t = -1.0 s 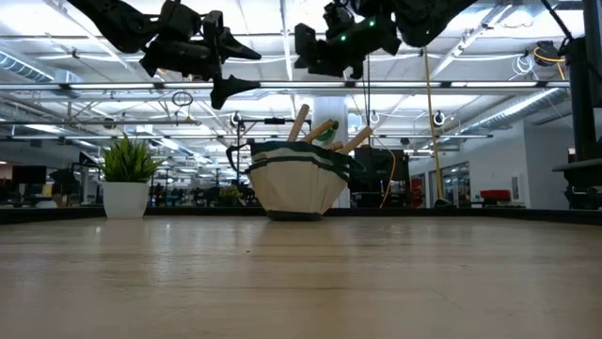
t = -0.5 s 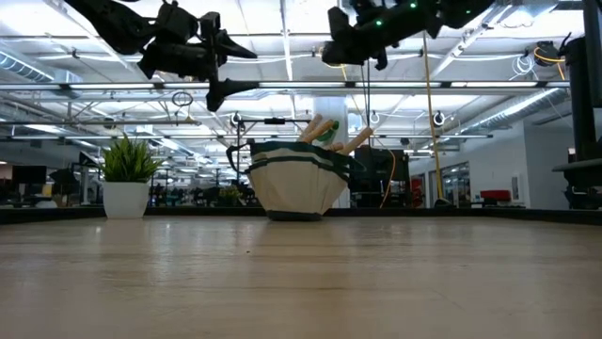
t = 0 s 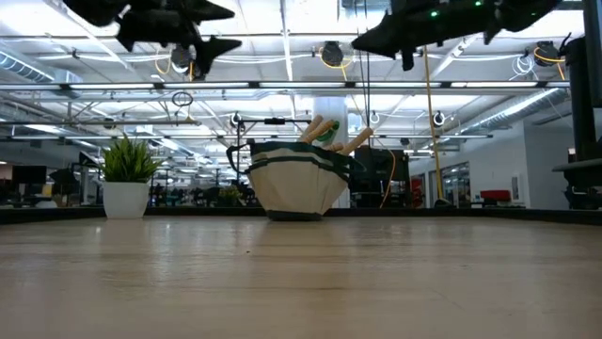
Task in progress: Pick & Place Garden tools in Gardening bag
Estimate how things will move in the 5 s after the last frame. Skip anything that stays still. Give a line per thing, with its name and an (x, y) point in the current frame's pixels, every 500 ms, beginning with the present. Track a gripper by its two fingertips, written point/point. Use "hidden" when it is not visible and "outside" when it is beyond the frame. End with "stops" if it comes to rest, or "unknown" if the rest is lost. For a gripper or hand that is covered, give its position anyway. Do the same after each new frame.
robot's left gripper: (242, 45)/(234, 16) (207, 2)/outside (212, 4)/outside (183, 10)/outside (174, 38)/(162, 4) (164, 47)/(152, 16) (164, 56)/(149, 28) (163, 78)/(150, 51) (161, 100)/(150, 68) stops
robot's right gripper: (352, 41)/(352, 41) (381, 32)/(381, 32) (383, 40)/(383, 40) (399, 42)/(399, 42) (419, 59)/(419, 59) (452, 67)/(452, 67) (464, 96)/(464, 96) (464, 119)/(464, 119) stops

